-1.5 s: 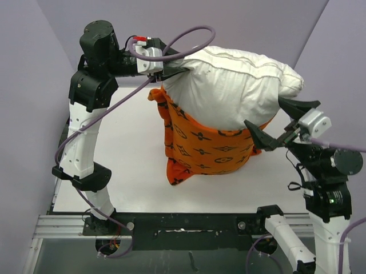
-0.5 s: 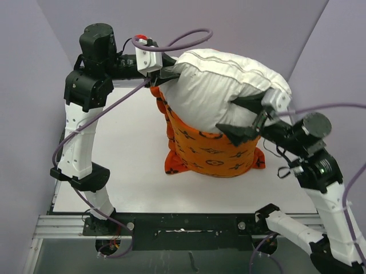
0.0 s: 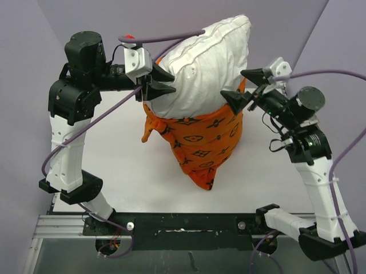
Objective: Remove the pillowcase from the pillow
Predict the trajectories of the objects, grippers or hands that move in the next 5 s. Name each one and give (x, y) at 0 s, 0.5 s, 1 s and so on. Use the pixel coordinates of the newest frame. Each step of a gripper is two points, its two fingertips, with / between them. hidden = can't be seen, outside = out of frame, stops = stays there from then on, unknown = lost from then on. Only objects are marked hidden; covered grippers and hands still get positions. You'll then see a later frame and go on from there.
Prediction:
white pillow: (200, 89) (208, 90) (217, 90) (221, 90) (221, 91) (218, 93) (215, 106) (210, 105) (211, 99) (214, 97) (217, 96)
orange patterned pillowcase: (197, 134) (202, 133) (207, 132) stops
robot's left gripper: (176, 79)/(177, 87) (202, 93)/(202, 101) (208, 89)/(208, 97) (209, 85)/(209, 93) (207, 86)/(207, 94) (206, 87)/(205, 95) (205, 86)/(204, 95) (164, 93)/(177, 117) (145, 114)/(159, 139) (168, 107)/(179, 118) (174, 97)/(179, 103)
robot's right gripper: (221, 90)/(241, 71) (229, 137)/(241, 108) (178, 165)/(178, 137) (171, 153)/(173, 128) (175, 140)/(178, 119) (175, 129)/(176, 122) (179, 151)/(179, 149) (178, 150)/(178, 147) (179, 139)/(180, 137) stops

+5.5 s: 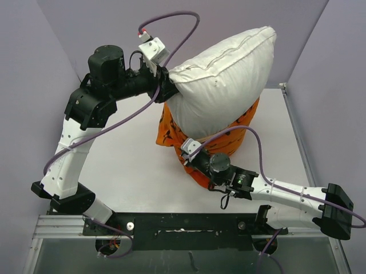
white pillow: (219, 95) (213, 92) (212, 94) (212, 95) (194, 103) (173, 114) (170, 126) (167, 138) (166, 144) (166, 148) (178, 137)
orange patterned pillowcase: (208, 135) (206, 135) (207, 136) (207, 137) (203, 138) (199, 139) (200, 135) (200, 131) (201, 133) (201, 135) (213, 132)
robot's left gripper: (176, 78)/(181, 85) (176, 63)/(182, 70) (175, 89)/(179, 97) (170, 110)/(173, 119) (159, 88)/(171, 115) (170, 71)/(186, 96) (164, 90)/(169, 95) (166, 99)/(169, 106) (165, 114)/(166, 123) (165, 120)/(166, 130) (163, 116)/(164, 127)
robot's right gripper: (179, 149)/(180, 147) (174, 155)/(181, 148) (190, 117)/(213, 93) (230, 76)/(258, 69) (231, 75)/(232, 74) (172, 112)/(173, 110) (155, 132)/(166, 118) (210, 79)/(229, 73) (180, 98)/(193, 90) (176, 103)/(181, 99) (208, 105)/(209, 105)

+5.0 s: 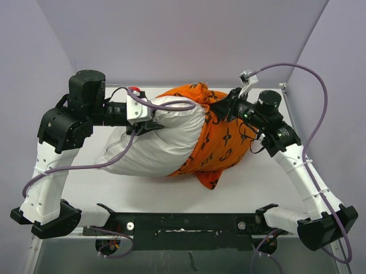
white pillow: (180, 136) (196, 120) (200, 119) (203, 113) (213, 106) (216, 104) (221, 98) (209, 96) (202, 96) (190, 89) (180, 88)
orange patterned pillowcase: (214, 132) (217, 141) (216, 146) (216, 144) (218, 141) (219, 141) (218, 139) (202, 137) (196, 135) (196, 122) (192, 115)
robot's left gripper: (163, 116)/(164, 126) (154, 97)/(158, 113) (181, 90)/(188, 115) (183, 101)/(186, 109) (136, 58)/(142, 65) (155, 85)/(168, 99) (181, 74)/(184, 77) (169, 53)/(174, 59) (162, 69)/(166, 75) (146, 75)/(151, 79) (128, 86)/(133, 90)
robot's right gripper: (209, 105)/(210, 105) (239, 102)/(240, 102) (236, 106)/(237, 106) (236, 108)/(237, 108) (257, 112)/(258, 113) (246, 107)/(248, 107) (244, 109)/(246, 109) (234, 98)/(237, 98) (237, 102)/(258, 101) (174, 178)/(187, 156) (172, 189)/(182, 172)

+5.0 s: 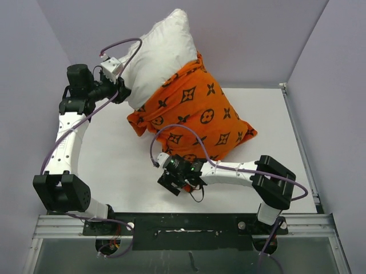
white pillow: (179, 88) (172, 96) (165, 103) (165, 103) (167, 103) (171, 102) (170, 102) (173, 105) (183, 108) (191, 108) (196, 107)
orange patterned pillowcase: (192, 114) (190, 109) (188, 104) (188, 104) (187, 104) (189, 103) (189, 104) (193, 108) (206, 112) stops
robot's left gripper: (127, 86)/(132, 90) (113, 92)/(118, 95) (105, 97)/(111, 100) (100, 106)/(114, 121) (108, 116)/(120, 130) (120, 119)/(123, 123) (115, 120)/(118, 125) (106, 121)/(110, 126) (77, 127)/(82, 130) (121, 119)/(131, 133) (141, 119)/(144, 124)
robot's right gripper: (173, 188)/(183, 172) (196, 179)/(210, 167) (227, 134)/(249, 137) (249, 118)/(263, 132) (246, 110)/(258, 123) (244, 104)/(255, 117) (242, 107)/(247, 113) (264, 119)/(266, 120) (279, 126)/(280, 128) (275, 126)/(276, 127) (268, 124)/(269, 126)

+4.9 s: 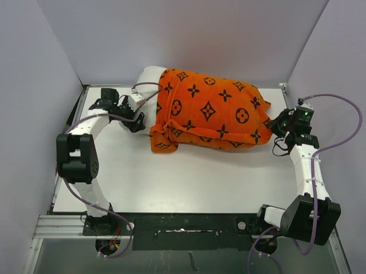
white pillow: (196, 107) (194, 106) (190, 106) (189, 106) (188, 105) (178, 104) (163, 95) (158, 99) (170, 115) (162, 116) (160, 121)
orange patterned pillowcase: (208, 111) (208, 111) (209, 112) (210, 112) (207, 113) (192, 119) (160, 125) (127, 116) (140, 113) (134, 111) (138, 115)
robot's left gripper: (136, 117)/(145, 128) (134, 116)/(138, 120) (94, 123)/(101, 126) (114, 103)/(125, 101) (141, 109)/(147, 100) (151, 95)/(153, 88) (165, 63)/(168, 68) (174, 96)/(175, 107) (164, 123)/(166, 148) (160, 149)/(159, 175) (187, 165)/(183, 184)
robot's right gripper: (269, 124)/(270, 126) (271, 126)/(273, 127) (278, 133)/(279, 135) (266, 108)/(282, 114) (228, 113)/(237, 113) (203, 121)/(209, 121) (168, 140)/(177, 138) (164, 163)/(177, 154) (167, 166)/(180, 152) (175, 162)/(187, 151) (198, 159)/(212, 150)

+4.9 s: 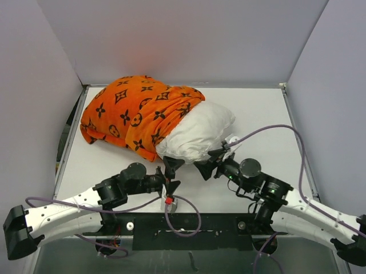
white pillow: (160, 121) (158, 124) (157, 127) (154, 133) (152, 138) (154, 137) (162, 122) (162, 124) (162, 125) (164, 126) (176, 138)
orange patterned pillowcase: (138, 114) (138, 117) (138, 118) (137, 118) (136, 116) (134, 111) (136, 98) (139, 101) (139, 105) (140, 104) (158, 105)
robot's left gripper: (184, 162)/(181, 181) (201, 171)/(195, 186) (192, 166)/(190, 172) (173, 189)/(170, 195) (163, 194)/(160, 200) (149, 199)/(146, 205) (135, 205)/(130, 211) (163, 176)/(155, 191) (173, 154)/(167, 171) (172, 163)/(170, 167) (160, 172)/(159, 177)
robot's right gripper: (194, 162)/(207, 152) (206, 142)/(225, 131) (206, 131)/(222, 116) (172, 151)/(172, 129) (151, 149)/(149, 140) (142, 122)/(143, 120) (165, 87)/(167, 86) (166, 101)/(168, 100) (159, 110)/(160, 108) (159, 114)/(160, 113) (185, 120)/(187, 119)

